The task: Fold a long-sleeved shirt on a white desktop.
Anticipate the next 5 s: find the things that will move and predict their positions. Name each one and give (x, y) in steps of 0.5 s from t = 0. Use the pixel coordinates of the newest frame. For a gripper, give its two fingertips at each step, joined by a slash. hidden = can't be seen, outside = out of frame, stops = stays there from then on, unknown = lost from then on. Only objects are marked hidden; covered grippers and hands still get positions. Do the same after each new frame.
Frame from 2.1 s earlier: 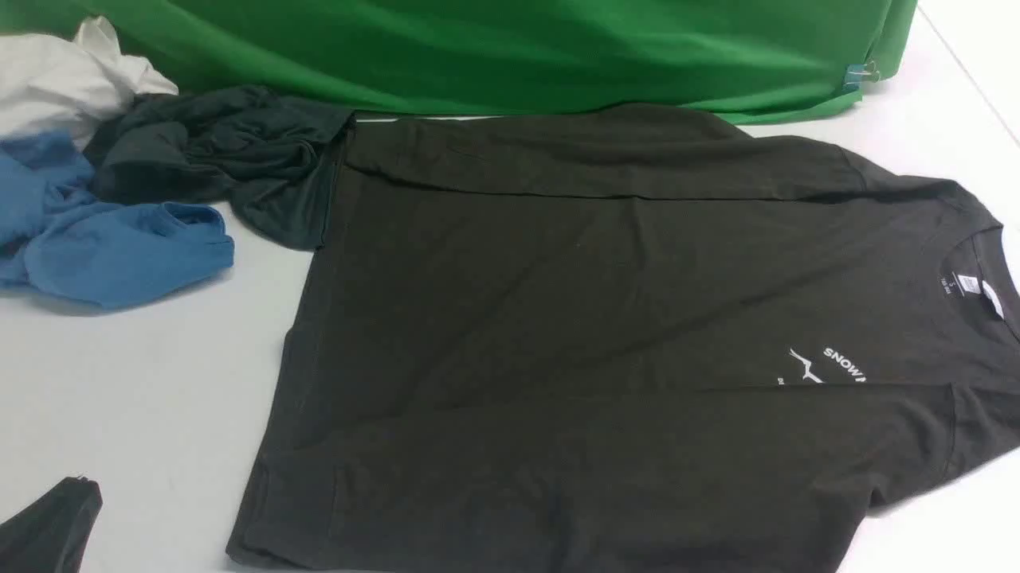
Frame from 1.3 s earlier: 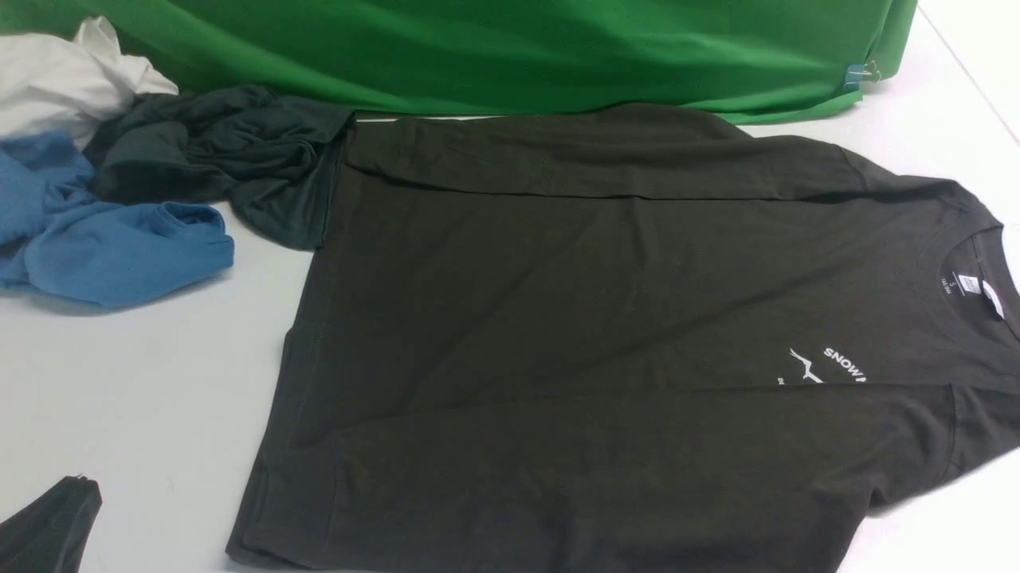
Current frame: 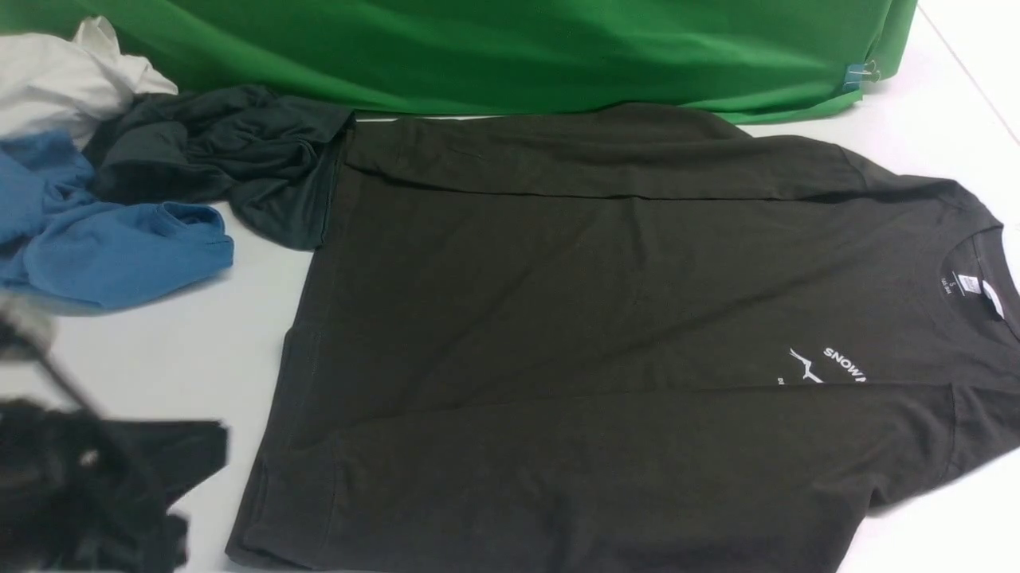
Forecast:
robot's left gripper: (201, 445)/(204, 446) (361, 518)/(363, 520) (417, 459)/(419, 462) (397, 458)/(399, 461) (319, 437)/(321, 440) (321, 427)/(336, 463) (341, 456)/(342, 460) (324, 387)/(326, 392) (337, 298)/(339, 302) (350, 258)/(353, 262) (356, 239)/(359, 243)
robot's right gripper: outside outside outside outside (907, 460)/(919, 432) (909, 462)/(923, 427) (908, 464)/(924, 426) (906, 461)/(923, 422) (898, 445)/(917, 407) stops

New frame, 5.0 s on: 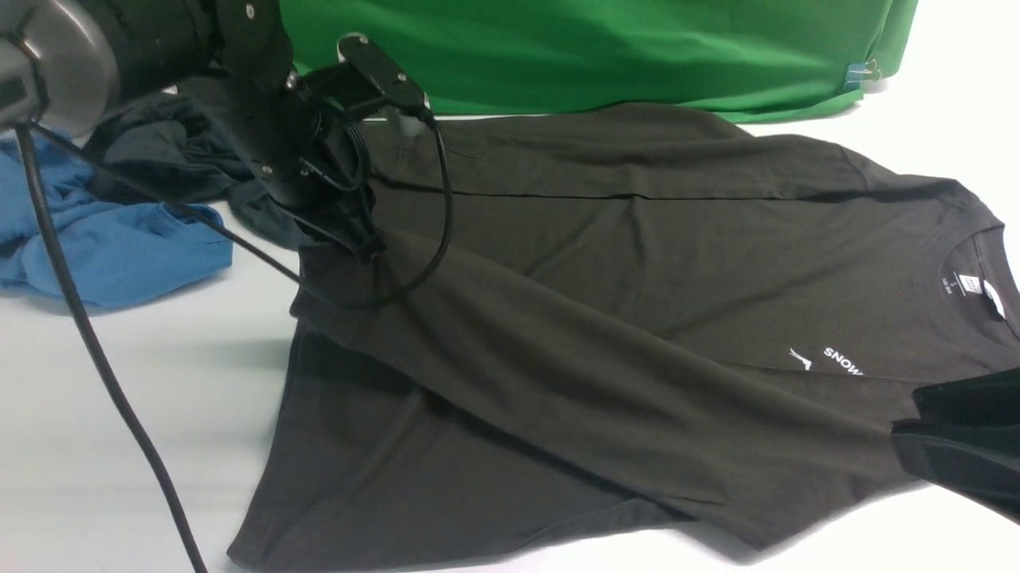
robot's left gripper: (356, 239)/(359, 243) (361, 264)/(365, 268) (283, 201)/(326, 242) (374, 162)/(384, 169) (373, 134)/(386, 176) (390, 137)/(397, 173) (386, 152)/(387, 156) (362, 180)/(362, 184) (374, 251)/(374, 255) (341, 262)/(348, 296) (325, 185)/(330, 195)
robot's right gripper: (897, 443)/(919, 409) (899, 441)/(922, 408) (915, 414)/(943, 383) (890, 198)/(928, 168) (946, 197)/(985, 163) (960, 221)/(999, 188) (959, 222)/(998, 189) (958, 224)/(995, 191) (958, 225)/(995, 190) (955, 221)/(991, 184) (961, 231)/(998, 194)

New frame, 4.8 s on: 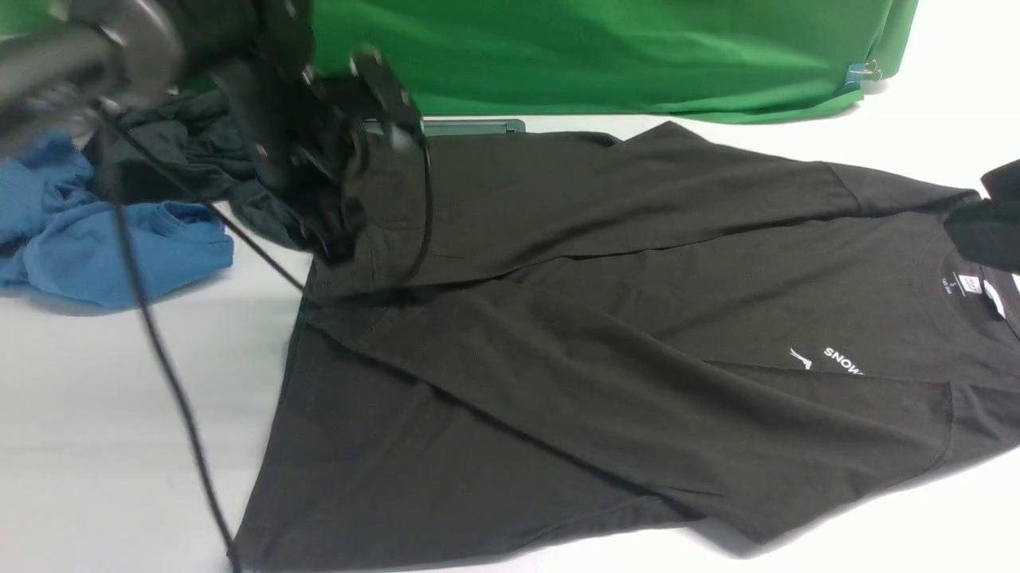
black long-sleeved shirt: (610, 337) (610, 337) (610, 337) (612, 339) (614, 344) (617, 348) (616, 357) (646, 394) (647, 370) (643, 332) (643, 300)
robot's left gripper: (316, 209)/(338, 258) (330, 431)/(331, 435) (287, 539)/outside (273, 530)/(273, 536) (288, 543)/(288, 548) (291, 543)/(292, 548) (281, 555)/(282, 559) (236, 568)/outside (282, 412)/(284, 416) (296, 278)/(297, 281) (316, 205)/(318, 208)
robot's right gripper: (960, 229)/(997, 192) (961, 241)/(997, 204) (896, 334)/(926, 298) (897, 319)/(930, 288) (992, 425)/outside (932, 447)/(996, 475) (939, 462)/(958, 469) outside (998, 390)/(1005, 392) (942, 277)/(949, 278) (915, 215)/(920, 216)

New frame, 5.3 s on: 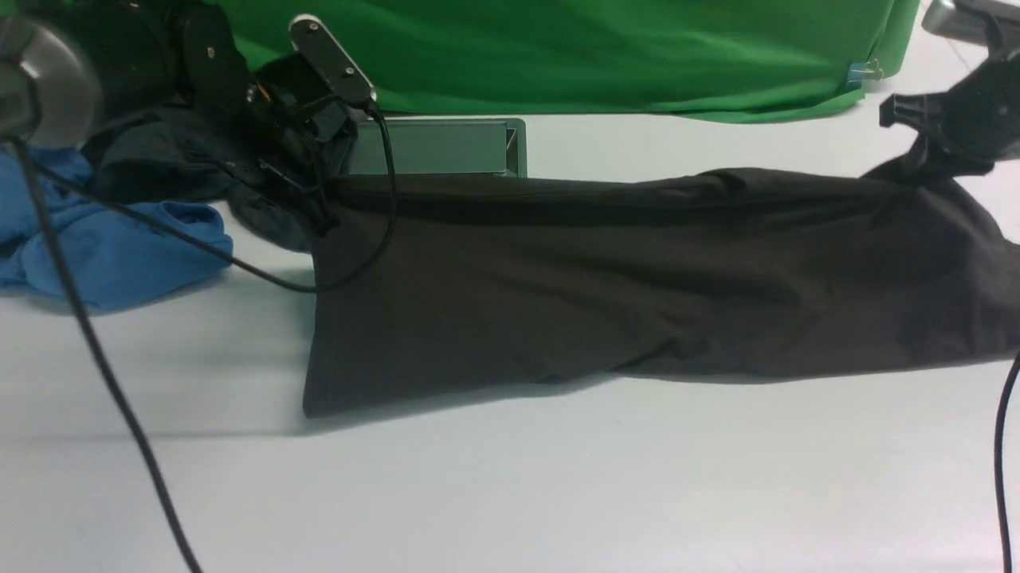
black long-sleeved shirt: (645, 285) (645, 284) (646, 283) (647, 279) (647, 266) (647, 266) (647, 266) (693, 275) (723, 272) (716, 267) (635, 269)
robot's left gripper: (312, 192)/(314, 195) (324, 193)/(326, 196) (309, 147)/(323, 165) (379, 154)/(380, 155) (488, 202)/(490, 203) (476, 239)/(477, 241) (477, 242)/(479, 243) (439, 193)/(440, 195) (414, 184)/(416, 186) (315, 166)/(316, 168) (322, 104)/(324, 105)
robot's right gripper: (906, 175)/(911, 177) (876, 166)/(910, 175) (753, 190)/(756, 190) (685, 185)/(688, 184) (780, 112)/(785, 111) (1018, 208)/outside (957, 256)/outside (1005, 272)/(1017, 274) outside (943, 55)/(954, 57) (599, 117)/(609, 118)

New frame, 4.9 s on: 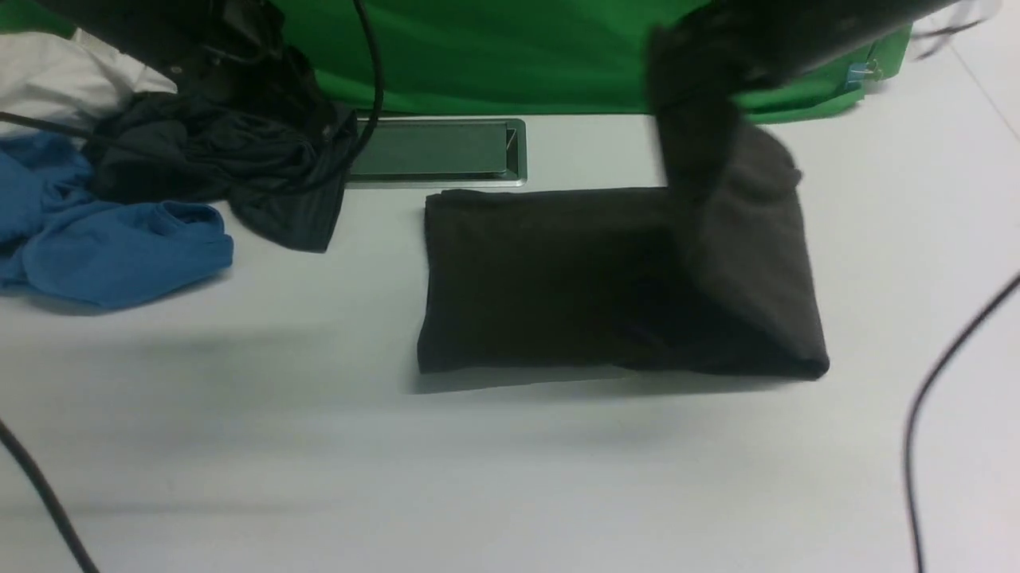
black long-sleeved shirt: (644, 267) (601, 274) (575, 278) stops
robot's left gripper: (323, 117)/(324, 118) (329, 83)/(331, 84) (350, 75)/(352, 76) (371, 92)/(373, 93) (434, 314)/(435, 315) (400, 302)/(401, 303) (194, 217)/(198, 220) (121, 355)/(125, 357) stops
robot's right gripper: (660, 82)/(671, 83) (470, 186)/(480, 185) (423, 198)/(446, 200) (556, 168)/(575, 164) (701, 196)/(710, 195) (728, 169)/(737, 167) (954, 57)/(969, 55) outside outside outside outside

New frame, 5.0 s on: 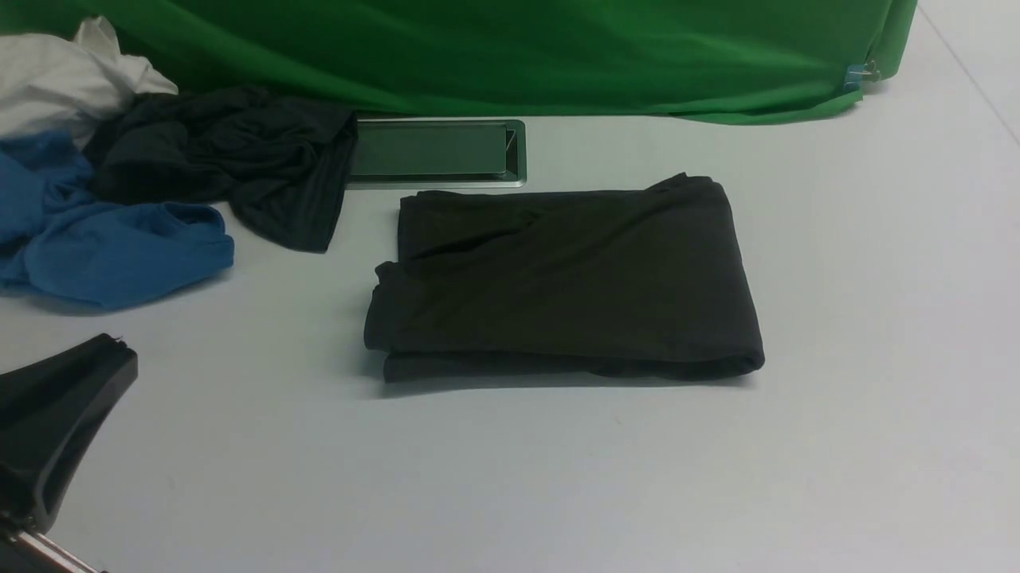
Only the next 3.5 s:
robot's left gripper: (117, 357)/(120, 360) (116, 357)/(120, 360) (116, 357)/(120, 360) (116, 357)/(120, 360) (116, 357)/(120, 360) outside (62, 486)/(67, 487) (59, 484)/(63, 484)

